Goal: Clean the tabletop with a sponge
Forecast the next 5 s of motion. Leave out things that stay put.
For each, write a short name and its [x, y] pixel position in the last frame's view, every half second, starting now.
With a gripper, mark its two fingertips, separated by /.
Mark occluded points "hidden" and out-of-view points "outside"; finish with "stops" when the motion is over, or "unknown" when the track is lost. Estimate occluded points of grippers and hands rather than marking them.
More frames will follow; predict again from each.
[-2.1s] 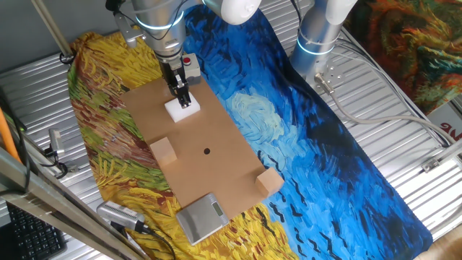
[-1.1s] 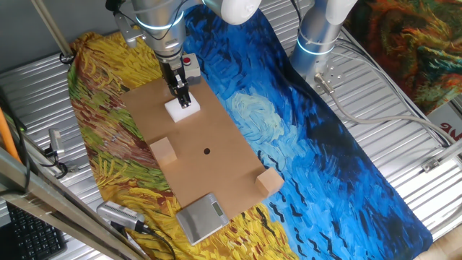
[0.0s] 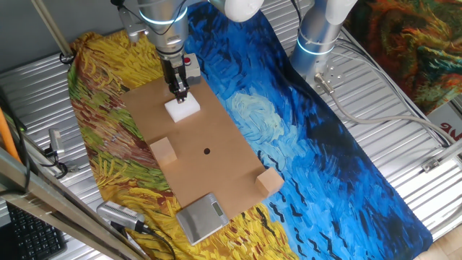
gripper: [181, 103]/[175, 92] [179, 97]/[179, 97] [179, 97]/[179, 97] [178, 97]/[178, 97] [178, 97]/[178, 97] [178, 98]/[178, 98] [178, 100]/[178, 100] [181, 100]/[181, 100] [181, 100]/[181, 100] stops

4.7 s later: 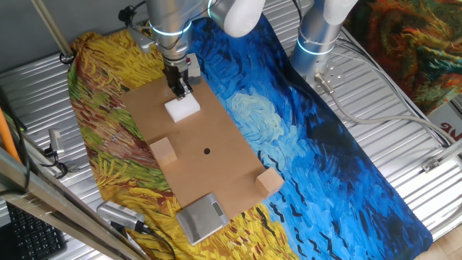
gripper: [179, 100]/[179, 100] [178, 102]/[178, 102] [176, 105]/[176, 105] [177, 105]/[177, 105] [177, 105]/[177, 105] [178, 105]/[178, 105] [178, 105]/[178, 105] [181, 108]/[176, 102] [184, 111]/[172, 96] stops

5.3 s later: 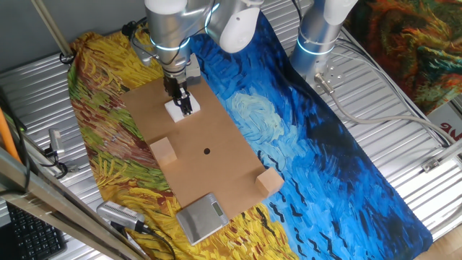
gripper: [186, 116]/[172, 97] [185, 116]/[173, 98] [184, 116]/[173, 100] [184, 116]/[173, 101] [184, 117]/[173, 102] [184, 117]/[173, 101] [183, 116]/[175, 104] [182, 115]/[175, 105] [180, 111]/[178, 108] stops

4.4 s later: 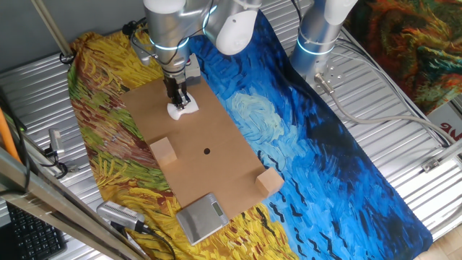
white sponge: [183, 107] [183, 108] [183, 108] [183, 109] [182, 110] [181, 110] [182, 112] [183, 114] [183, 115] stops
gripper: [179, 111]/[178, 109] [179, 111]/[178, 109] [179, 111]/[177, 109] [179, 113]/[177, 111] [178, 113]/[177, 111] [178, 114]/[177, 112] [178, 116]/[177, 113] [179, 118]/[178, 116] [179, 120]/[178, 118] [180, 121]/[178, 119] [181, 123]/[179, 121]

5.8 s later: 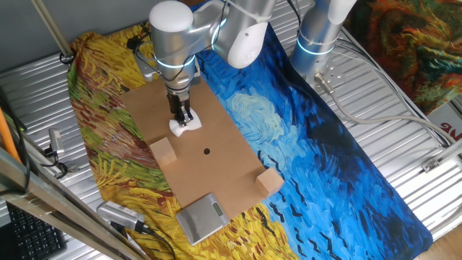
white sponge: [185, 123] [186, 125] [186, 127] [187, 129] [187, 131] stops
gripper: [182, 127]/[180, 124] [182, 128]/[181, 126] [183, 132]/[182, 129] [185, 133]/[183, 131] [185, 136]/[184, 134] [184, 137]/[183, 134] [184, 137]/[183, 134] [184, 137]/[183, 134] [184, 137]/[183, 134] [185, 137]/[183, 133] [187, 141]/[181, 129]

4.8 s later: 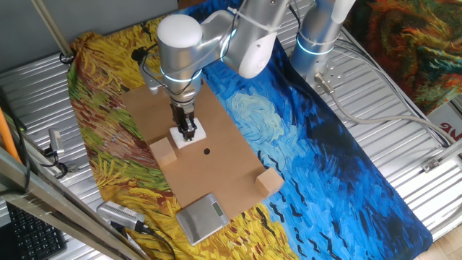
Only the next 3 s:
gripper: [185, 138]/[182, 132] [188, 142]/[179, 127] [190, 145]/[178, 122] [190, 136]/[177, 113] stops

